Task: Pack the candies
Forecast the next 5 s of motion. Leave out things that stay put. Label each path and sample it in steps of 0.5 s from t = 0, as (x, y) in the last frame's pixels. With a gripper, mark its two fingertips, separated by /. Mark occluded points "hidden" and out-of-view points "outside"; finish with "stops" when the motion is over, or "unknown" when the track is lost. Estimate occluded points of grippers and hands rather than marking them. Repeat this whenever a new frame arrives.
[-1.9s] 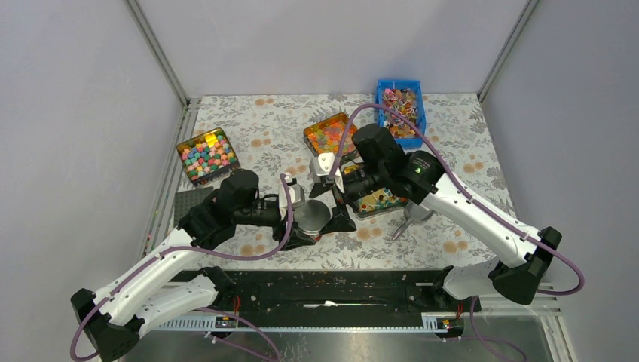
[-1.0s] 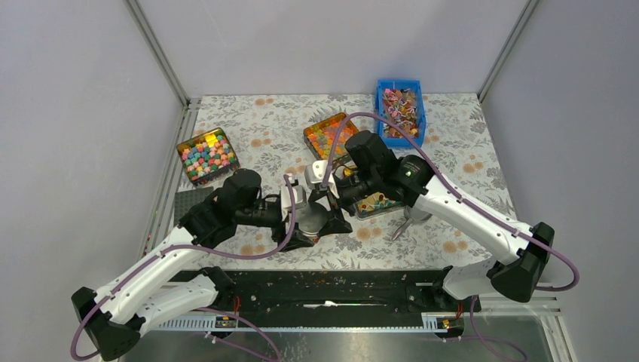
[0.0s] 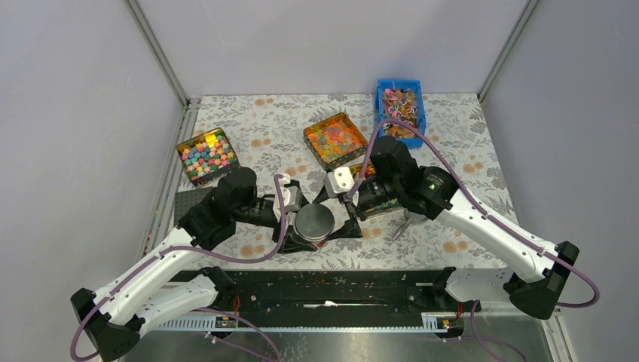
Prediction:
candy jar with silver lid: (315, 224) (313, 217) (313, 218) (312, 220) (311, 221) (310, 221) (312, 221) (313, 215) (313, 204) (312, 205) (310, 215)
robot's left gripper: (321, 217)/(319, 246) (319, 207)/(317, 238) (315, 211)/(313, 242) (314, 213)/(312, 243) (314, 212)/(312, 243) (315, 211)/(312, 242) (316, 212)/(314, 243) (320, 207)/(319, 237) (319, 192)/(324, 219) (314, 195)/(317, 224) (313, 206)/(312, 237)
robot's right gripper: (324, 238)/(313, 205) (328, 238)/(319, 201) (332, 223)/(326, 183) (319, 227)/(309, 190) (317, 235)/(304, 198) (316, 235)/(304, 202) (318, 237)/(307, 203) (315, 231)/(311, 197) (310, 214)/(318, 183) (309, 222)/(318, 188) (332, 234)/(328, 196)

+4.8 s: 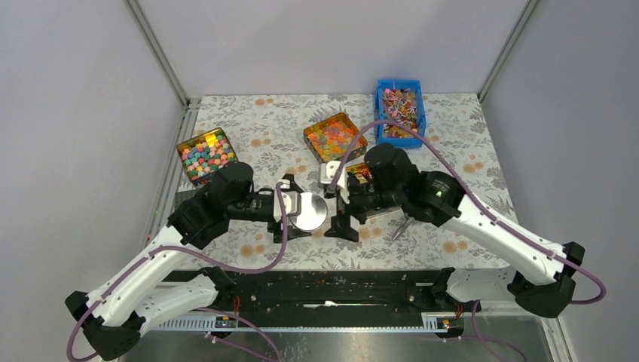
candy jar with silver lid: (310, 212) (310, 223) (311, 224) (313, 222) (317, 219) (319, 213) (317, 211) (312, 216) (310, 225) stops
robot's left gripper: (312, 201)/(312, 232) (317, 212)/(312, 244) (319, 215)/(312, 247) (321, 214)/(315, 245) (325, 213)/(320, 243) (327, 204)/(326, 233) (325, 202)/(325, 231) (314, 207)/(313, 238) (316, 214)/(311, 246) stops
robot's right gripper: (324, 233)/(325, 197) (331, 240)/(318, 200) (321, 237)/(308, 199) (321, 236)/(308, 201) (323, 236)/(315, 201) (315, 227)/(315, 192) (310, 225)/(315, 191) (315, 235)/(317, 198) (324, 241)/(314, 204) stops

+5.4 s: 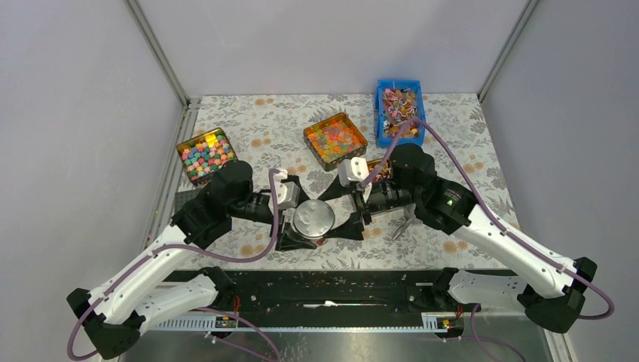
candy jar with silver lid: (313, 221) (316, 213) (318, 208) (322, 210) (326, 213) (323, 216) stops
robot's left gripper: (322, 212)/(319, 243) (322, 205)/(323, 233) (321, 200)/(324, 227) (320, 206)/(327, 230) (324, 204)/(332, 226) (326, 203)/(336, 222) (323, 204)/(335, 222) (323, 203)/(336, 225) (310, 196)/(328, 217) (264, 179)/(287, 186) (221, 177)/(249, 178)
robot's right gripper: (321, 235)/(316, 202) (312, 226)/(316, 195) (310, 221)/(319, 188) (316, 223)/(331, 195) (340, 213)/(360, 192) (356, 214)/(380, 195) (362, 215)/(387, 199) (362, 216)/(386, 200) (354, 220)/(377, 203) (371, 189)/(396, 184) (410, 192)/(439, 194)

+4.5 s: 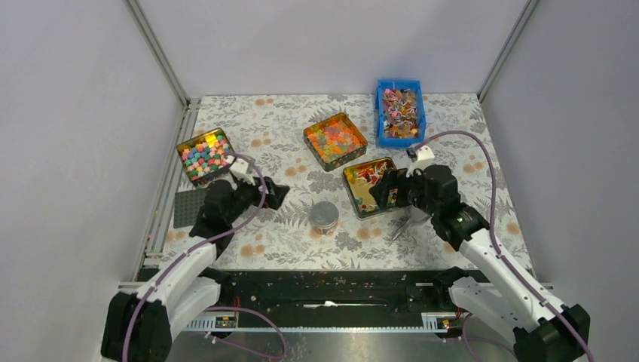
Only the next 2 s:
robot's left gripper: (265, 179)/(288, 186) (221, 177)/(249, 177) (225, 177)/(251, 178) (224, 170)/(251, 171) (223, 170)/(250, 171)
robot's right gripper: (370, 189)/(395, 184) (410, 192)/(439, 194) (417, 190)/(444, 191) (408, 173)/(434, 171) (412, 174)/(438, 174)

